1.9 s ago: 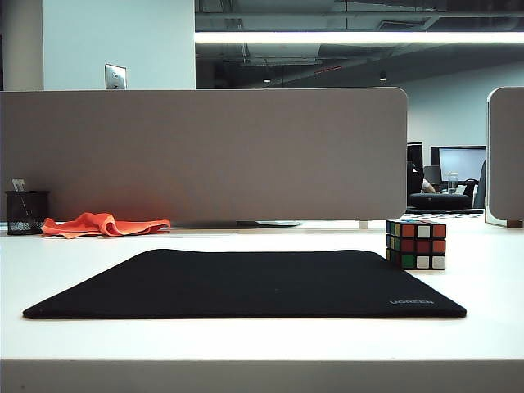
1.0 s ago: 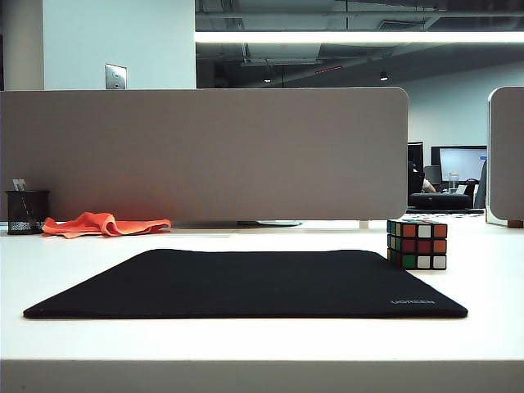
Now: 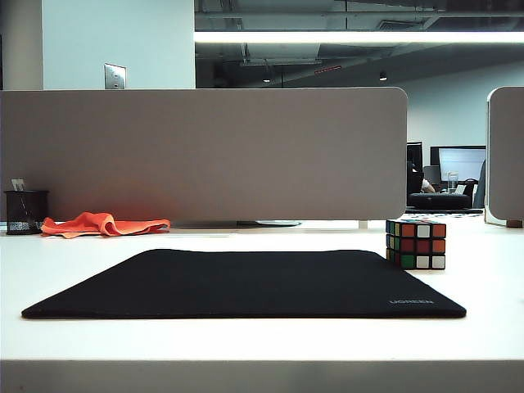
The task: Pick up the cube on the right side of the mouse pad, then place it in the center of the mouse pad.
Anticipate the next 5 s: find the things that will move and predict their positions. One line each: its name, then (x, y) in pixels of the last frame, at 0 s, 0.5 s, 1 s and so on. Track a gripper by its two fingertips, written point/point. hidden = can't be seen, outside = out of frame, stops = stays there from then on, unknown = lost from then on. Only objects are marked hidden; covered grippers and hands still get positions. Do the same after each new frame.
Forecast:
Rubik's cube: (416, 245) (416, 245) (416, 245) (416, 245) (416, 245) (411, 237) (378, 179) (330, 132) (275, 158) (264, 231) (262, 245)
robot's left gripper: outside (90, 38)/(106, 23) (88, 72)/(120, 49) (101, 77)/(131, 55) (102, 81)/(131, 59) (101, 83)/(131, 61) (100, 88)/(130, 65) stops
robot's right gripper: outside (479, 35)/outside (391, 94)/(448, 107) (385, 205)/(443, 207) (383, 237)/(442, 237) (393, 233)/(433, 233) (392, 185)/(431, 185) (307, 86)/(341, 103) (250, 138)/(286, 145) (239, 211)/(276, 213) (243, 207)/(276, 209)

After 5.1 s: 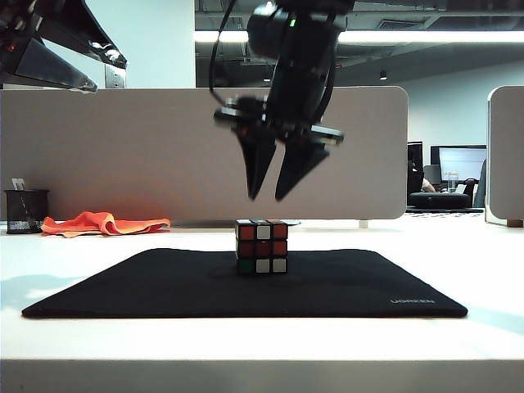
robot's left gripper: (100, 88)/(130, 66) (107, 82)/(118, 74) (107, 67)/(108, 66) (80, 36)/(83, 35) (77, 38)/(79, 37) (51, 41)/(54, 40) (18, 45)/(21, 44) outside outside outside outside
robot's right gripper: (250, 197)/(275, 199) (360, 64)/(362, 64) (409, 22)/(411, 22) outside outside outside outside outside outside outside outside

